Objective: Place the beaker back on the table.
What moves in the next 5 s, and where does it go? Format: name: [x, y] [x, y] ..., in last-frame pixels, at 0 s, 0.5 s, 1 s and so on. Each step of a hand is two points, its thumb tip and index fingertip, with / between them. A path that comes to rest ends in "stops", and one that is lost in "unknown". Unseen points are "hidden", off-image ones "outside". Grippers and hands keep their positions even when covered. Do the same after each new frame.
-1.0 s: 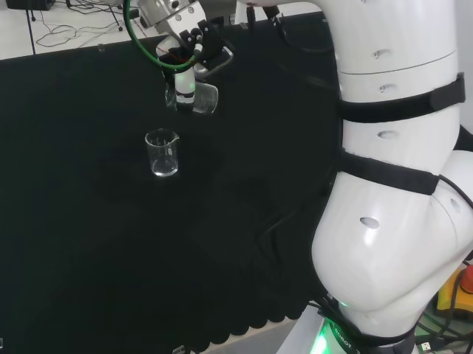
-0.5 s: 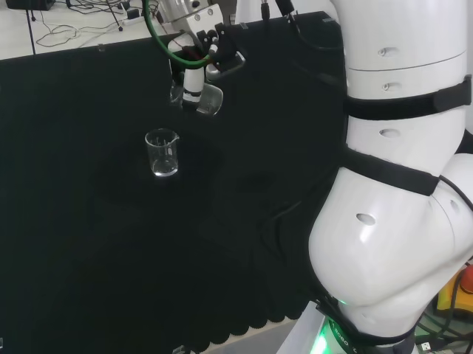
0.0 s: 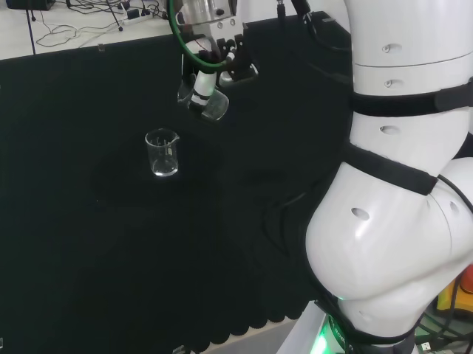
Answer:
clear glass beaker: [203, 101] [205, 104] [205, 110] [204, 117] [203, 120] [204, 123] [206, 126] [207, 126] stops
robot hand: [194, 111]/[186, 86] [197, 115]/[190, 88] [198, 121]/[191, 94] [199, 126]/[192, 99] [198, 129]/[192, 102] [199, 132]/[193, 105] [202, 134]/[195, 108] [203, 135]/[196, 108] [203, 136]/[197, 109] stops

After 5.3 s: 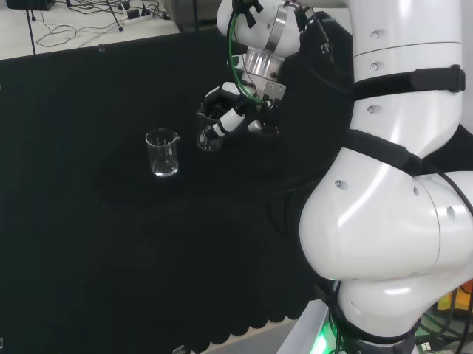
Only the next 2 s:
robot hand: [208, 136]/[202, 109] [207, 132]/[201, 105] [205, 132]/[197, 103] [202, 127]/[193, 92] [200, 112]/[190, 72]

